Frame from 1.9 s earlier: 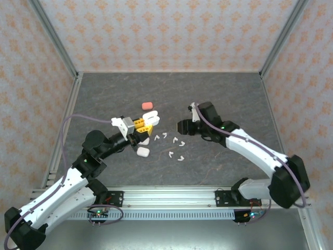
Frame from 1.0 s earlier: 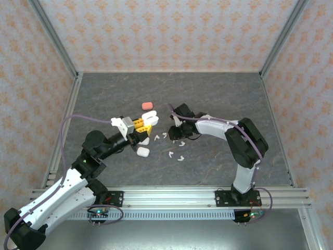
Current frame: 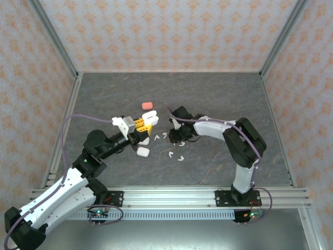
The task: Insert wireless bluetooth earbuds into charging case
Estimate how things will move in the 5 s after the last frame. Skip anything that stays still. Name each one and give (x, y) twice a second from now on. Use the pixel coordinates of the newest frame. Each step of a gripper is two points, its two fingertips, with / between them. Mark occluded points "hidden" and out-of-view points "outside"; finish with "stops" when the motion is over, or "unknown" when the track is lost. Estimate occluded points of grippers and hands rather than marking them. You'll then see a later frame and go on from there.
white charging case: (150, 119) (151, 119) (151, 119) (157, 120) (163, 121) stops
white earbud: (175, 142) (176, 143) (177, 143) hidden (166, 115) (160, 118) (161, 121) stops
robot's left gripper: (149, 122)/(151, 125) (149, 122)/(151, 125) (150, 122)/(152, 125) (156, 123)/(158, 125) (162, 124)/(164, 126) stops
robot's right gripper: (170, 141)/(173, 139) (170, 141)/(173, 139) (174, 141)/(176, 140) (175, 118)/(177, 117) (165, 114)/(168, 112) (159, 116)/(161, 114) (157, 119)/(159, 116) (158, 115)/(164, 109) (178, 106)/(187, 103) (181, 132)/(188, 131) (177, 143)/(184, 142)

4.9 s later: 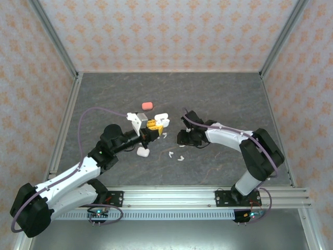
robot's right gripper: (178, 142)/(184, 141) (177, 145)/(184, 144) (176, 144)/(182, 143) (175, 144)/(180, 143) (174, 140)/(180, 138) (174, 141)/(180, 139) (177, 146)/(183, 144) (182, 149)/(187, 147) (179, 145)/(185, 143) stops

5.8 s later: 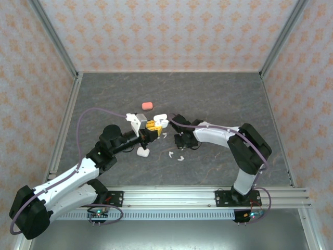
white charging case: (161, 121) (163, 122) (166, 123) (168, 123) (168, 123) (168, 123) (168, 123) (167, 122) (166, 121) (167, 121) (163, 115)
white earbud: (159, 122) (161, 123) (164, 123) (165, 124) (165, 124) (165, 124) (165, 124) (165, 123) (164, 122) (163, 121) hidden
white earbud: (183, 148) (178, 137) (174, 127) (171, 118) (170, 119) (171, 122) (170, 123) (170, 122) (169, 121) hidden hidden
robot's left gripper: (160, 124)/(162, 126) (161, 125)/(163, 127) (165, 126)/(166, 128) (167, 126)/(169, 128) (167, 126)/(169, 128) (168, 126)/(169, 128) (168, 125)/(169, 128) (166, 124)/(168, 127) (166, 124)/(167, 127) (167, 123)/(168, 126) (164, 120)/(166, 122)
robot's right gripper: (178, 146)/(181, 145) (179, 129)/(182, 127) (176, 116)/(179, 113) (169, 118)/(172, 115) (170, 119)/(172, 116) (170, 124)/(172, 120) (168, 125)/(174, 116) (171, 123)/(180, 109) (165, 130)/(169, 117) (167, 130)/(170, 116) (172, 123)/(183, 111)

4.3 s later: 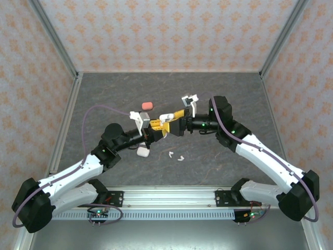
white charging case: (166, 120) (168, 122) (155, 106) (152, 111) (150, 115) stops
white charging case: (143, 152) (143, 152) (143, 152) (143, 152) (143, 152) (143, 152) (143, 152) (143, 152) (143, 148) (143, 143) hidden
robot's left gripper: (166, 124)/(167, 126) (166, 123)/(168, 125) (154, 107)/(156, 108) (148, 114)/(150, 114) (148, 116)/(152, 116) (144, 117)/(151, 116) (123, 103)/(132, 100) (110, 108)/(121, 104) (109, 111)/(120, 106) (110, 114)/(121, 110) (122, 110)/(131, 109)
robot's right gripper: (165, 130)/(168, 117) (169, 131)/(174, 116) (177, 117)/(192, 109) (179, 120)/(193, 114) (179, 121)/(193, 115) (175, 127)/(190, 120) (150, 155)/(162, 141) (143, 161)/(151, 147) (140, 160)/(145, 150) (143, 158)/(146, 152) (150, 131)/(153, 123)

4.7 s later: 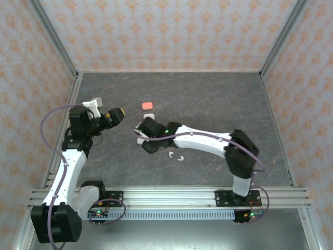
white charging case: (143, 141) hidden hidden hidden hidden (158, 122) (159, 122) (161, 122) (161, 121) (161, 120) (159, 122)
robot's left gripper: (113, 114)/(123, 111) (133, 107)/(141, 109) (150, 111)/(155, 118) (157, 115)/(160, 120) (159, 118)/(160, 120) (156, 122)/(158, 125) (160, 123)/(161, 127) (161, 122)/(162, 126) (160, 122)/(162, 125) (160, 122)/(162, 126) (155, 127)/(156, 130)
robot's right gripper: (145, 148)/(148, 142) (153, 125)/(157, 117) (157, 122)/(159, 113) (157, 121)/(159, 112) (158, 125)/(162, 110) (176, 125)/(186, 102) (168, 126)/(176, 106) (166, 124)/(175, 106) (166, 117)/(176, 99) (170, 114)/(180, 98) (173, 126)/(180, 120)

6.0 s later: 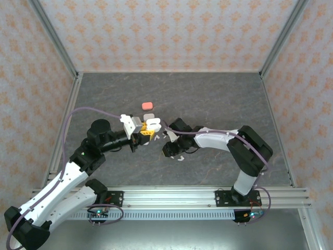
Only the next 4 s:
white earbud: (171, 155) hidden hidden (170, 153) (173, 137) (172, 122) (166, 120) (158, 122) (156, 125)
robot's right gripper: (163, 155)/(167, 151) (165, 156)/(169, 153) (168, 157)/(172, 154) (169, 155)/(171, 154) (171, 139)/(173, 137) (174, 120)/(176, 118) (162, 123)/(164, 121) (157, 124)/(158, 121) (156, 127)/(157, 124)

